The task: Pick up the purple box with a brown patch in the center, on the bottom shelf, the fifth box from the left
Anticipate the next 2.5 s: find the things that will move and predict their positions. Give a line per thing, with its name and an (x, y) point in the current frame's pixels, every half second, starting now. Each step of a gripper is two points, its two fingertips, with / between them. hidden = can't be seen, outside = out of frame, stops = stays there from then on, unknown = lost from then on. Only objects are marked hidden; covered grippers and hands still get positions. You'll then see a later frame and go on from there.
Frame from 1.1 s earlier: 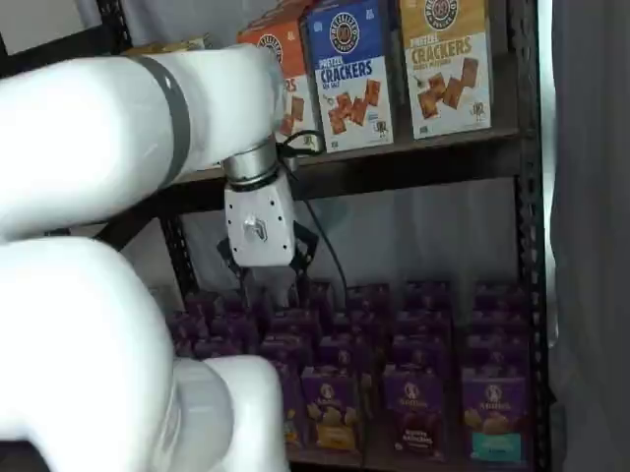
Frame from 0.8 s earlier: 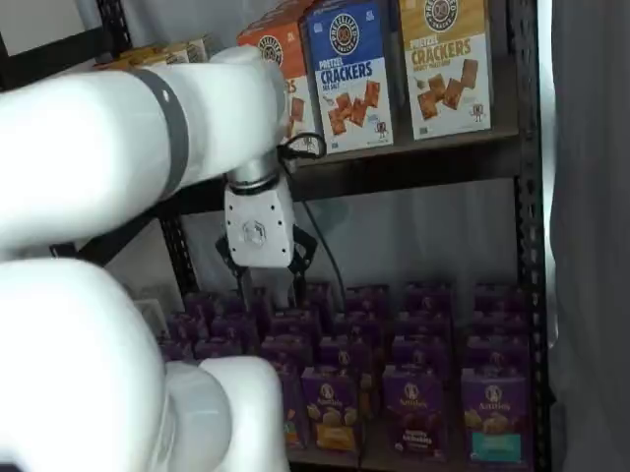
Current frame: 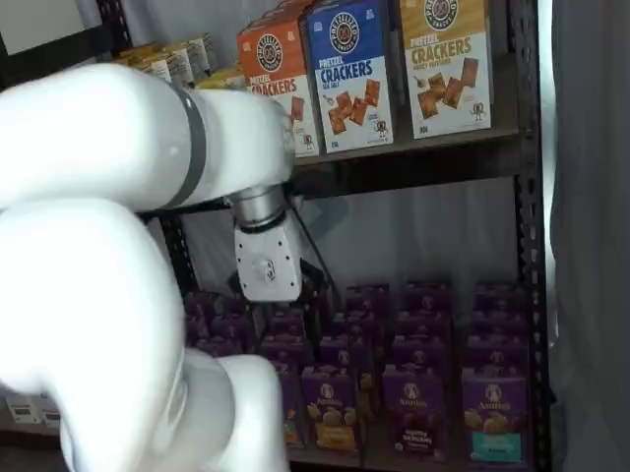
gripper: (263, 328)/(309, 328) (276, 346)/(321, 346) (290, 361)/(333, 359) (302, 369)/(343, 368) (322, 376)/(362, 375) (335, 375)/(375, 374)

